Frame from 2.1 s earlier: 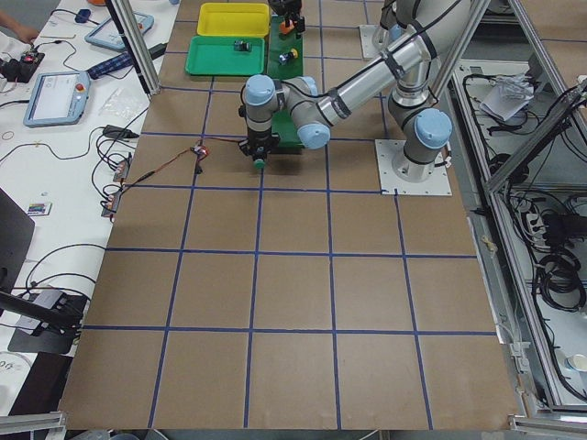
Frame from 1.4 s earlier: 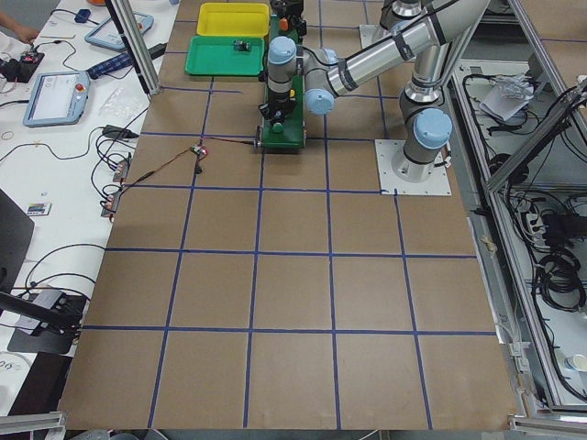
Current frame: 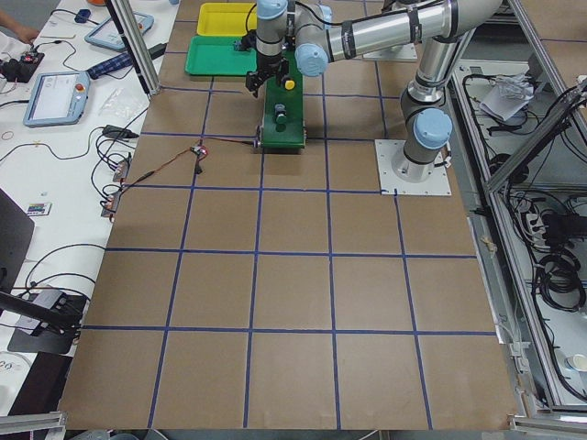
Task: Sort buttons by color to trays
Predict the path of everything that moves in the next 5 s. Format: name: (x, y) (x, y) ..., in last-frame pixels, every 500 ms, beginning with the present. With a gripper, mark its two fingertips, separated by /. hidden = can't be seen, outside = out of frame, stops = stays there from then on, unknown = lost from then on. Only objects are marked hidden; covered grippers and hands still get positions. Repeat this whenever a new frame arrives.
green push button: (281, 114) (281, 110) (281, 108) (281, 105) (281, 102) (281, 98) (282, 94) (282, 90) (282, 86) (282, 83) (282, 80)
yellow push button: (288, 82) (287, 77) (287, 74) (287, 71) (287, 68) (287, 65) (288, 62) (288, 59) (288, 56) (288, 53) (288, 51)
robot's left gripper: (256, 97)/(277, 87) (253, 107)/(266, 91) (269, 88)/(275, 69) (274, 74)/(276, 55) (273, 73)/(275, 55) (274, 73)/(275, 55) stops
robot's right gripper: (293, 51)/(286, 44) (282, 42)/(278, 38) (254, 33)/(251, 29) (240, 29)/(237, 25) (243, 20)/(241, 16) (250, 14)/(245, 7) (267, 11)/(259, 3) (291, 22)/(277, 15) (295, 28)/(279, 22) (293, 33)/(276, 28) (292, 43)/(273, 41)

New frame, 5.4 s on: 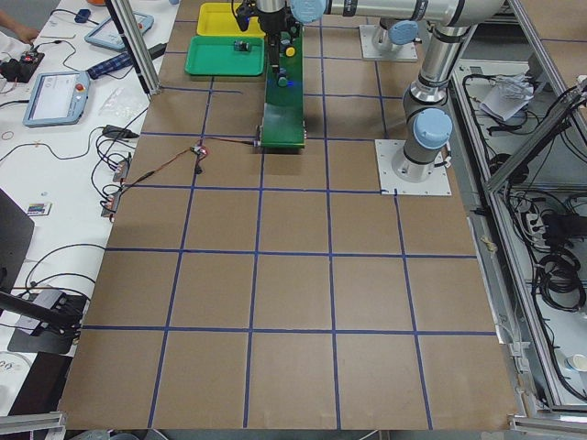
green push button: (283, 78) (283, 75) (283, 71) (283, 68) (283, 65) (283, 62) (283, 60) (283, 57) (284, 53) (284, 51) (278, 48)
yellow push button: (288, 49) hidden hidden hidden hidden (241, 27) stops
robot's right gripper: (290, 47)/(272, 46) (285, 47)/(276, 46) (274, 34)/(265, 33) (251, 22)/(243, 20) (247, 21)/(239, 19) (257, 16)/(240, 11) (277, 20)/(260, 16) (292, 33)/(273, 29) (292, 42)/(272, 41) (289, 47)/(270, 48) (287, 49)/(274, 50)

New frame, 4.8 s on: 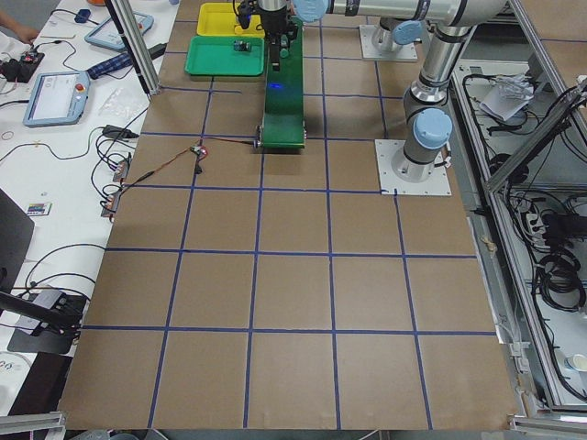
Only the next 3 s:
green push button: (284, 49) (265, 47) (247, 45) (246, 49) (245, 53) stops
robot's right gripper: (288, 49)/(272, 49) (278, 46)/(270, 46) (250, 46)/(241, 45) (252, 45)/(234, 43) (262, 16)/(243, 8) outside outside

